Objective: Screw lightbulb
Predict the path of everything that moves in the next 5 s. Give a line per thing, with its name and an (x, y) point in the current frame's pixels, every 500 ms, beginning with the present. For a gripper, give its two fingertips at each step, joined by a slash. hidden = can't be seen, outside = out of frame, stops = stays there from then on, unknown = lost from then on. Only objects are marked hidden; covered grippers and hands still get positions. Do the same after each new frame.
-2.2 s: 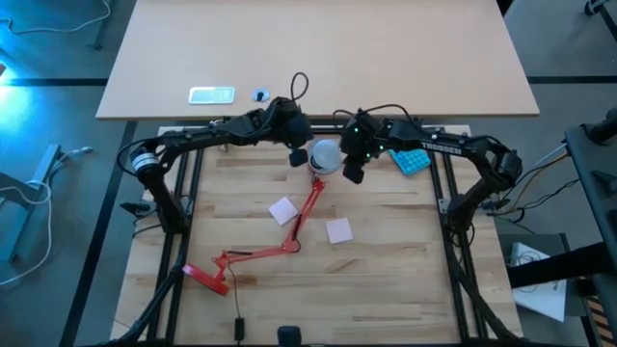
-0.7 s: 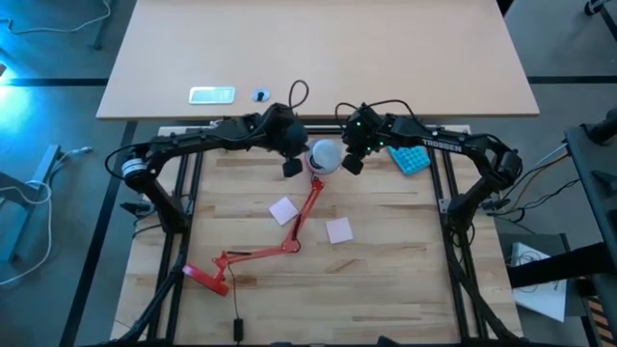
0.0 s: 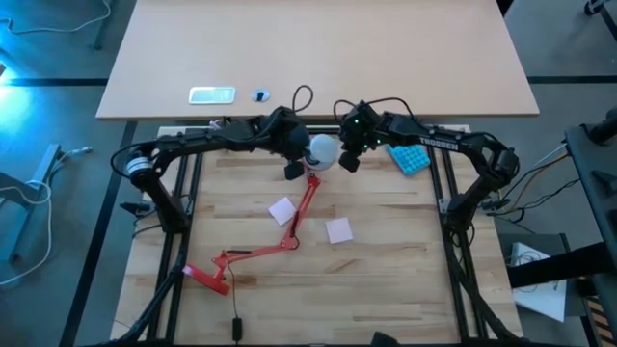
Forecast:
white light bulb: (323, 149) (322, 149) (320, 148) (324, 159) (321, 159) (311, 152) (305, 145) (299, 138) (294, 135) (290, 136) (300, 139)
left gripper: (311, 153)/(309, 156) (308, 141)/(307, 144) (307, 146)/(305, 148) (307, 141)/(305, 144) (305, 147)/(303, 149) (298, 150)/(296, 153) (293, 145)/(291, 148) (289, 138)/(287, 142) (286, 133)/(284, 137) (283, 132)/(281, 136) (289, 134)/(287, 138)
right gripper: (338, 143)/(340, 146) (335, 147)/(336, 150) (330, 136)/(332, 139) (334, 145)/(335, 147) (332, 152)/(334, 155) (321, 150)/(323, 162) (314, 145)/(315, 159) (308, 140)/(307, 155) (302, 136)/(300, 151) stops

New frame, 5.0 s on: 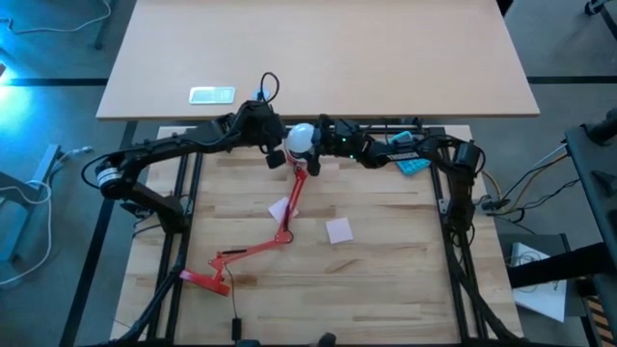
white light bulb: (300, 139) (310, 138) (347, 161) (389, 193) (406, 210) (411, 211) (410, 212) (409, 212) (404, 222) (400, 233) (401, 246)
left gripper: (289, 134)/(287, 138) (278, 126)/(276, 129) (269, 158)/(268, 160) (269, 169)/(269, 171) (271, 166)/(271, 168) (269, 163)/(269, 164) (257, 174)/(257, 176) (243, 188)/(243, 191) (245, 194)/(245, 197) (246, 201)/(246, 204) (249, 207)/(249, 209)
right gripper: (302, 134)/(297, 151) (309, 131)/(308, 150) (348, 154)/(352, 170) (385, 184)/(395, 196) (398, 195)/(413, 205) (394, 181)/(411, 192) (395, 175)/(405, 186) (399, 173)/(398, 183) (394, 187)/(394, 194) (389, 201)/(389, 206) (386, 204)/(386, 207)

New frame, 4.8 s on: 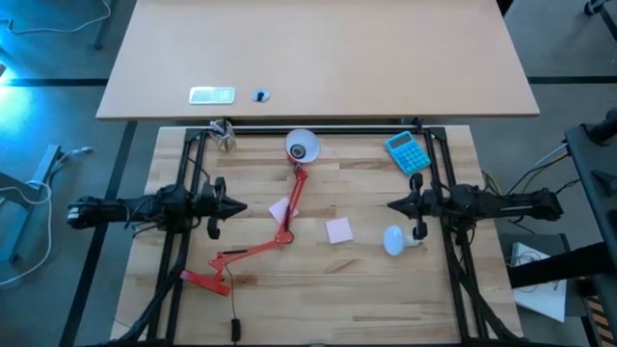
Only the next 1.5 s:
white light bulb: (399, 241) (405, 255) (411, 264) (423, 270)

